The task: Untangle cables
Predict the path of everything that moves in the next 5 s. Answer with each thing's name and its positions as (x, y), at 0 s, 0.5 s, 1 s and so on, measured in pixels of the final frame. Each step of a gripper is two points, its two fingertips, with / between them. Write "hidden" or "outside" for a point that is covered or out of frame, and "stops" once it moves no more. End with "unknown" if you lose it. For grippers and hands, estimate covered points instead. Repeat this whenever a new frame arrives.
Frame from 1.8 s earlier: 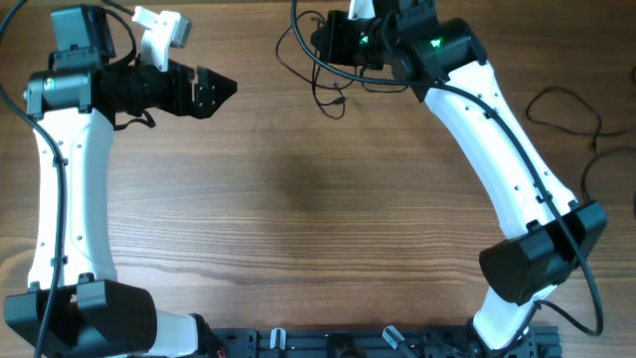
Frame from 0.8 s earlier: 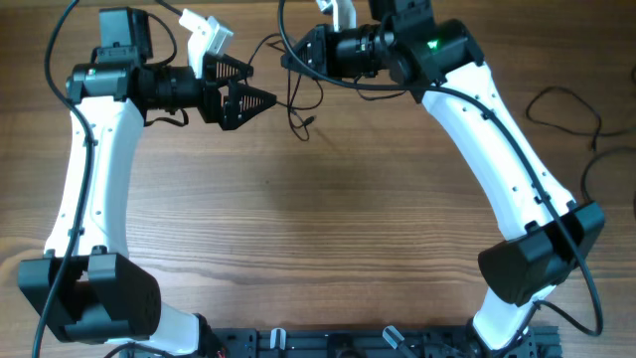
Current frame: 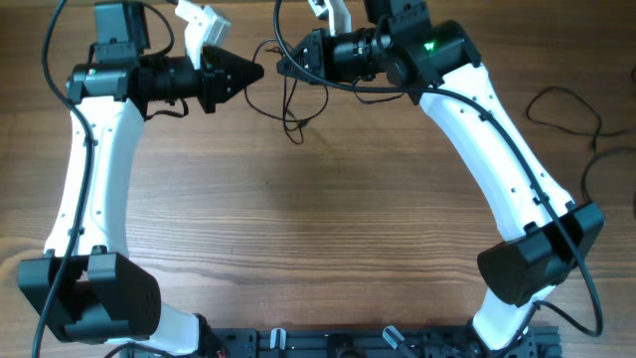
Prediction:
thin black cable: (286, 93) (272, 94) (257, 111) (272, 135) (272, 139) (271, 144) (271, 145) (271, 145) (274, 135) (278, 121) (325, 97)
robot's left gripper: (262, 70)/(262, 70) (246, 63)/(246, 63) (243, 60)/(243, 60) (223, 49)/(230, 54) (178, 42)/(202, 47) (171, 44)/(199, 48) (171, 44)/(199, 48) (171, 45)/(199, 49) (171, 45)/(200, 49) (171, 45)/(200, 49) (161, 45)/(211, 51)
robot's right gripper: (280, 68)/(280, 69) (316, 71)/(357, 78) (333, 64)/(384, 68) (327, 83)/(373, 83) (307, 106)/(351, 104) (284, 131)/(322, 125) (276, 139)/(311, 135) (276, 144)/(299, 141) (279, 136)/(280, 136) (297, 101)/(298, 101) (331, 24)/(332, 24)

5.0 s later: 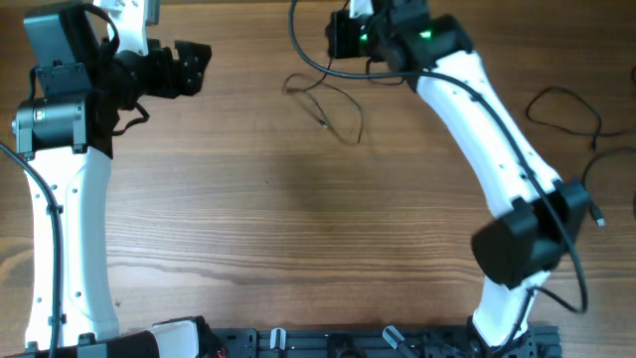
thin black cable: (325, 97) (334, 82) (386, 89) (405, 107) (378, 119) (370, 128) (370, 130) (370, 133) (370, 133) (380, 140) (379, 140)
robot's right gripper: (331, 24)/(332, 24) outside outside outside (421, 42)/(422, 42) (392, 75)/(393, 75) (385, 93)/(385, 93) (386, 100)/(413, 98) (375, 81)/(404, 77) (377, 86)/(407, 79) (352, 118)/(379, 112)

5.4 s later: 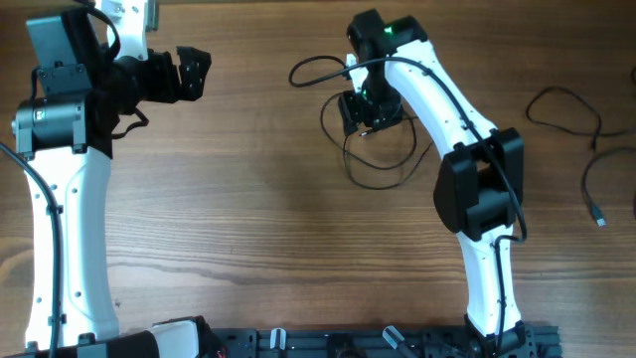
thin black cable: (379, 140) (379, 140) (379, 140) (379, 140) (379, 140) (379, 140) (379, 139) (378, 133) (366, 115) (355, 80) (372, 62)
robot's right gripper: (346, 134)/(373, 129) (338, 148)/(363, 144) (329, 149)/(355, 144) (330, 146)/(356, 140) (332, 150)/(356, 144) (337, 156)/(359, 146) (342, 155)/(358, 147) (348, 150)/(349, 150) (325, 128)/(325, 128) (320, 68)/(321, 68) (357, 3)/(357, 3)

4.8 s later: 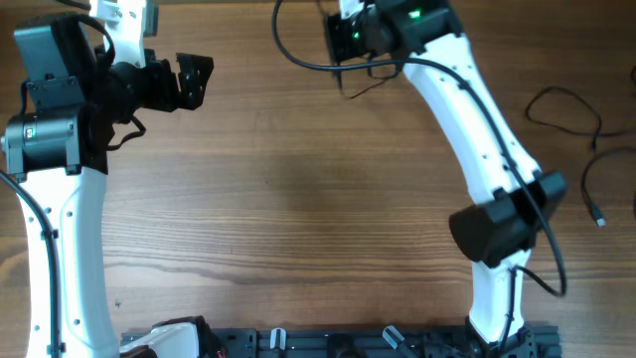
thin black cable: (358, 58) (394, 68) (470, 87) (593, 125) (622, 202) (629, 217) (622, 244) (622, 247) (622, 248) (614, 218) (608, 199)
robot's right gripper: (336, 33)/(336, 33) outside outside outside outside outside outside outside outside outside outside

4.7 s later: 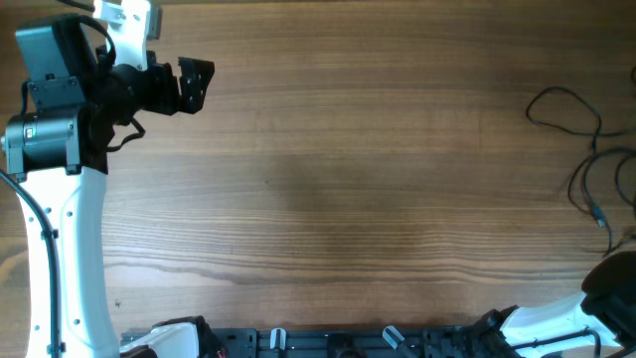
robot's left gripper: (158, 56)/(212, 67) (158, 56)/(212, 67) (158, 56)/(212, 67) (157, 54)/(211, 64) (157, 53)/(211, 64) (132, 50)/(191, 51) (142, 55)/(199, 53) (188, 54)/(241, 58) (177, 57)/(231, 58) stops
robot's right gripper: outside outside outside outside outside (468, 0)/(523, 12) (448, 14)/(499, 23) (441, 22)/(490, 27) (433, 28)/(482, 29) (428, 30)/(486, 30) (428, 31)/(486, 31)

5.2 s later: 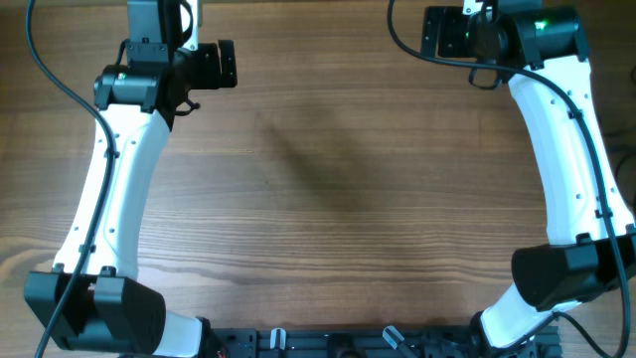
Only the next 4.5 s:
robot's left gripper: (175, 57)/(230, 57) (175, 57)/(230, 57) (176, 58)/(230, 58) (174, 51)/(229, 45) (168, 126)/(219, 115) (150, 167)/(202, 155) (166, 189)/(216, 182) (164, 196)/(216, 193) (174, 204)/(225, 204) (173, 203)/(224, 202)

